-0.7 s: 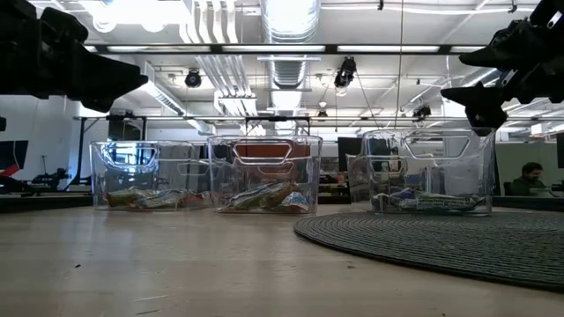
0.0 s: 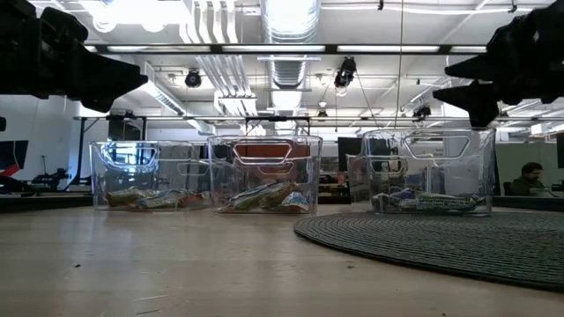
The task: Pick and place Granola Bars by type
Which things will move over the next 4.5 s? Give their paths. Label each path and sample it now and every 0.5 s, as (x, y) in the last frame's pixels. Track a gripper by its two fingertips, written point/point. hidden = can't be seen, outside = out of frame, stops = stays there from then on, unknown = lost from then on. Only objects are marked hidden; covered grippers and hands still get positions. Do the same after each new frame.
robot's right gripper: (446, 71)/(434, 95) (445, 80)/(432, 86) (451, 69)/(436, 78) stops

